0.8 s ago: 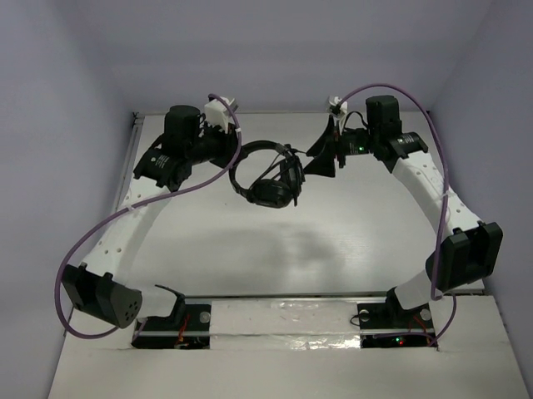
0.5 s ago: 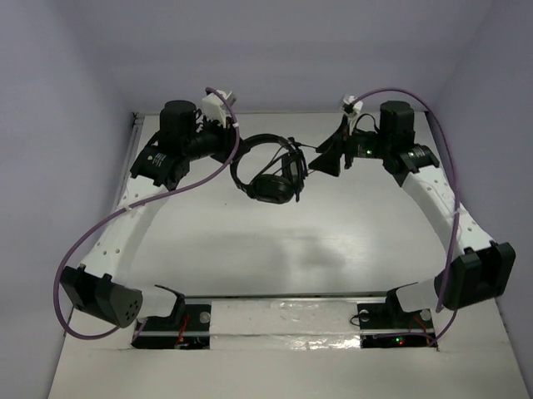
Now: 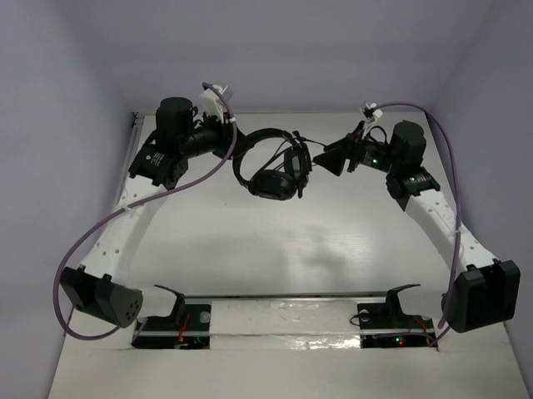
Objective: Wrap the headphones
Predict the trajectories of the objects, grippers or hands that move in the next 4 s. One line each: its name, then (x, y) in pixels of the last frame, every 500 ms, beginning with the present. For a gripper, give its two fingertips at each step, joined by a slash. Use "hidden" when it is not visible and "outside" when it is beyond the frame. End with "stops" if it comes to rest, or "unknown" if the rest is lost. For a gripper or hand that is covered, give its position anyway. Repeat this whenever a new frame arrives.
black wired headphones: (272, 165) (280, 162) (289, 159) (297, 161) (301, 168) (301, 171) stops
robot's left gripper: (251, 141)/(254, 142) (255, 140)/(258, 141) (260, 139)/(263, 139) (271, 155)/(274, 154) (273, 166)/(276, 165) (272, 173)/(275, 172) (270, 167)/(275, 166) (254, 171)/(279, 169) (205, 135)/(237, 125)
robot's right gripper: (313, 158)/(323, 149) (314, 150)/(316, 149) (298, 158)/(298, 158) (301, 187)/(301, 187) (312, 196)/(323, 201) (337, 187)/(349, 193) (345, 186)/(359, 191) (354, 174)/(370, 180) (390, 162)/(390, 162)

